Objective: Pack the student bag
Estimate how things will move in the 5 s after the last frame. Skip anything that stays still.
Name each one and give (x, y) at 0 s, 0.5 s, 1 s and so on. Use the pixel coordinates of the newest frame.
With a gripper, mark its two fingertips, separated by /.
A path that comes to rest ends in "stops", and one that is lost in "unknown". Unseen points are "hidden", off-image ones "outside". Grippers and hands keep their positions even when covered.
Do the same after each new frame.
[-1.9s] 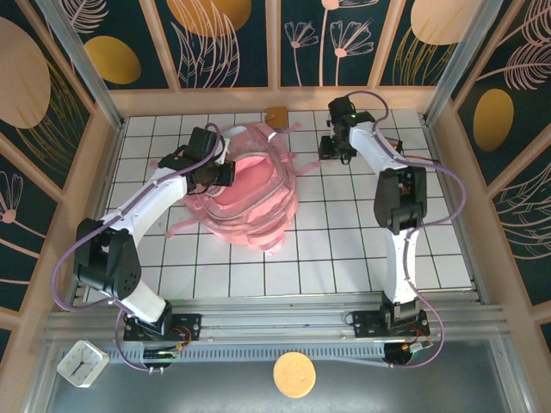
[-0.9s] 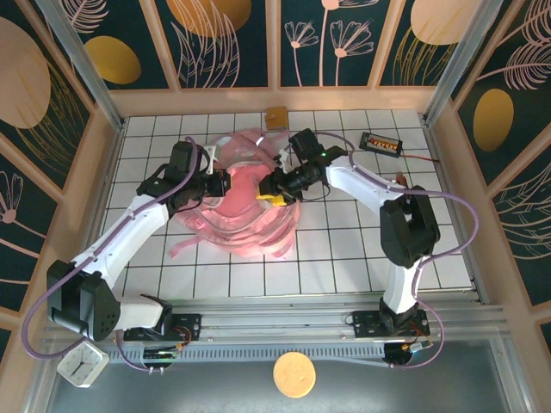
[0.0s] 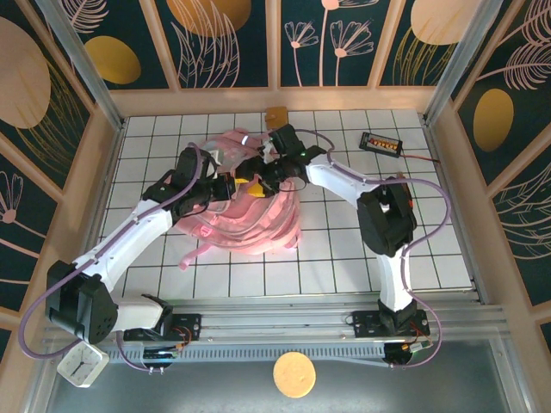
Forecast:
pink backpack: (239, 194) (238, 194) (235, 194) (232, 195) (231, 197) (229, 198) (228, 202) (227, 206) (224, 207) stops
robot's left gripper: (231, 184)/(232, 184) (220, 187)/(221, 187) (215, 186)/(235, 185) (225, 160)/(250, 156) (248, 130)/(270, 122) (251, 125)/(266, 113) (255, 134)/(268, 120) (254, 140)/(268, 126) (225, 115)/(240, 101) (244, 120)/(253, 106) (251, 118)/(257, 104)
robot's right gripper: (235, 182)/(247, 192) (255, 155)/(267, 165) (289, 134)/(299, 146) (291, 137)/(302, 144) (288, 117)/(297, 125) (293, 134)/(298, 146) (287, 106)/(294, 115) (277, 114)/(284, 122) (262, 136)/(268, 142) (288, 118)/(293, 126) (291, 132)/(296, 141)

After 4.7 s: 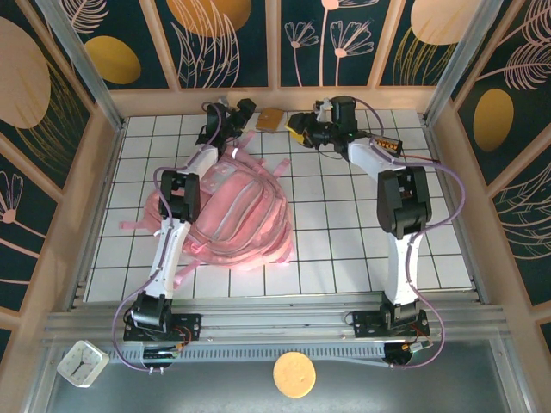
mustard yellow wallet: (269, 120) (274, 121) (282, 122) (282, 121) (281, 121) (281, 122) (282, 126) (283, 130) (299, 163) (319, 203) (336, 200)
robot's left gripper: (245, 120)/(253, 105) (261, 121)/(268, 107) (291, 140)/(300, 126) (252, 119)/(262, 105) (257, 122)/(264, 108) (259, 124)/(269, 110) (255, 134)/(266, 119) (247, 142)/(257, 127) (245, 141)/(257, 127) (252, 150)/(268, 141) (233, 174)/(258, 177)
robot's right gripper: (285, 125)/(291, 133) (293, 130)/(298, 139) (308, 129)/(314, 138) (312, 133)/(317, 142) (299, 130)/(302, 138) (292, 126)/(294, 132) (293, 125)/(294, 128) (294, 128)/(294, 128) (317, 169)/(317, 170) (333, 203)/(333, 203) (337, 195)/(337, 195)

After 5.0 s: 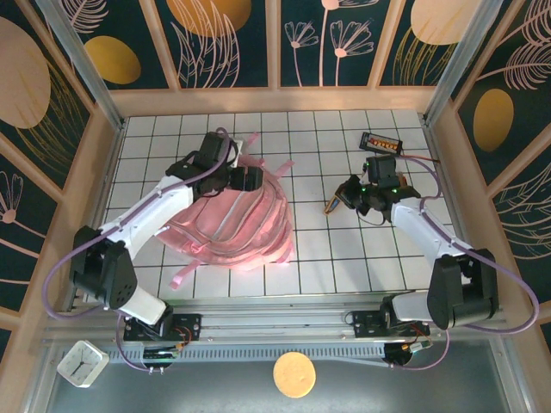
pink backpack: (221, 206) (221, 206) (221, 206) (221, 206) (221, 206) (222, 206) (228, 209) (235, 212) (238, 214) (239, 215) (243, 214)
mustard yellow wallet: (336, 200) (341, 206) (346, 219) (345, 218) (343, 216) (342, 208) (336, 190) (307, 182) (272, 196) (256, 199) (263, 198)
robot's left gripper: (233, 175)/(258, 177) (236, 195)/(255, 204) (244, 202)/(246, 203) (244, 201)/(245, 201) (243, 201)/(244, 201) (243, 201)/(244, 201) (243, 195)/(244, 195) (246, 190)/(247, 190) (248, 188)/(249, 189) (249, 189)/(250, 190) (254, 186)/(255, 186)
robot's right gripper: (337, 195)/(337, 195) (336, 193)/(337, 193) (336, 196)/(356, 210) (343, 217)/(365, 230) (348, 222)/(359, 230) (354, 217)/(355, 217) (353, 188)/(353, 188) (303, 187)/(303, 187) (269, 202)/(270, 202) (258, 199)/(259, 199) (263, 183)/(276, 189)

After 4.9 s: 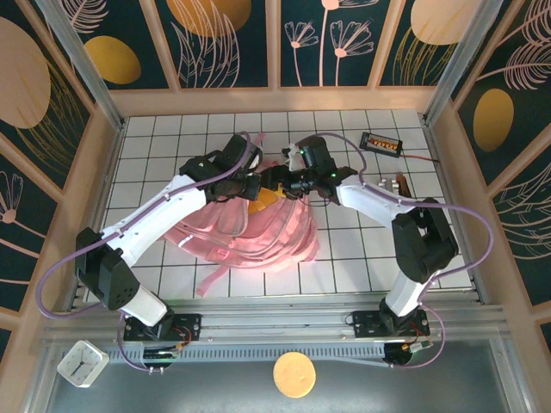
pink backpack: (243, 214) (246, 213) (247, 211) (247, 209) (248, 207) (248, 207) (247, 207) (247, 207) (244, 204) (241, 202) (244, 199)
robot's left gripper: (251, 185)/(253, 185) (256, 188)/(263, 190) (212, 202)/(241, 195) (205, 235)/(231, 221) (203, 244)/(227, 228) (209, 243)/(227, 226) (214, 242)/(228, 228) (212, 245)/(226, 231) (211, 234)/(228, 226) (220, 234)/(237, 234) (227, 211)/(246, 216)
robot's right gripper: (258, 183)/(270, 189) (285, 175)/(295, 180) (287, 194)/(301, 200) (276, 199)/(294, 202) (275, 187)/(289, 188) (285, 172)/(313, 178) (277, 187)/(303, 191) (286, 212)/(311, 215) (291, 210)/(292, 210) (283, 199)/(284, 199) (284, 189)/(284, 189)

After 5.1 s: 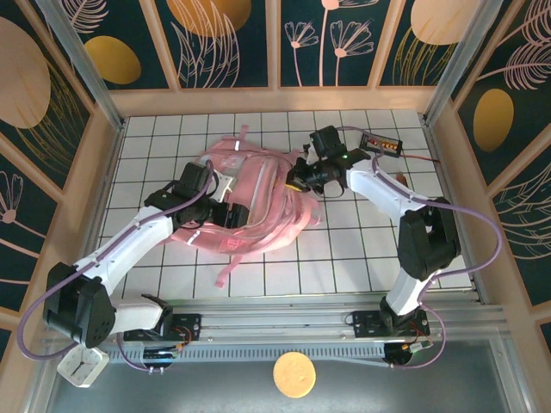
robot's left gripper: (227, 211)/(246, 216) (232, 223)/(246, 225) (234, 228)/(248, 231) (240, 228)/(250, 231) (242, 230)/(245, 231) (245, 234)/(246, 234) (253, 235)/(253, 235) (257, 233)/(258, 233) (241, 234)/(252, 230) (227, 238)/(232, 226) (229, 236)/(230, 223)
robot's right gripper: (287, 184)/(287, 184) (287, 178)/(287, 178) (286, 177)/(287, 177) (286, 177)/(287, 177) (285, 176)/(286, 177) (285, 180)/(286, 181) (278, 188)/(279, 188) (278, 190)/(279, 191) (282, 191)/(299, 196) (268, 214)/(284, 213) (266, 218)/(282, 217)

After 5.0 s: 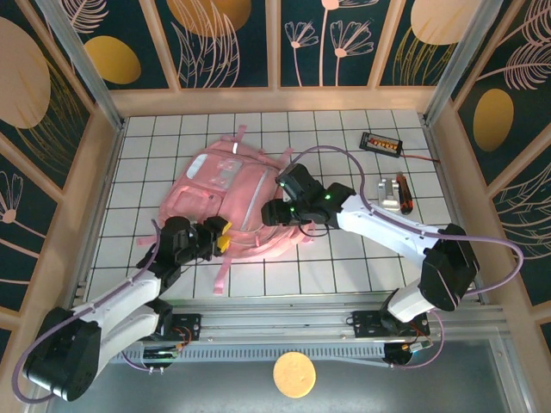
pink backpack: (237, 200) (237, 200) (236, 194) (235, 194) (234, 194) (236, 195) (240, 194) (248, 187) (242, 187) stops
robot's left gripper: (229, 236)/(230, 223) (233, 227)/(233, 225) (236, 214)/(236, 214) (235, 212)/(235, 212) (234, 212)/(234, 211) (233, 214)/(233, 214) (230, 215)/(231, 215) (219, 201)/(229, 191) (227, 217)/(229, 203) (237, 217)/(238, 203) (242, 217)/(243, 205)
robot's right gripper: (266, 218)/(282, 216) (266, 219)/(282, 217) (259, 233)/(278, 227) (260, 232)/(275, 226) (265, 226)/(265, 225) (275, 221)/(275, 221) (283, 211)/(283, 211) (271, 214)/(272, 214) (266, 213)/(267, 213) stops

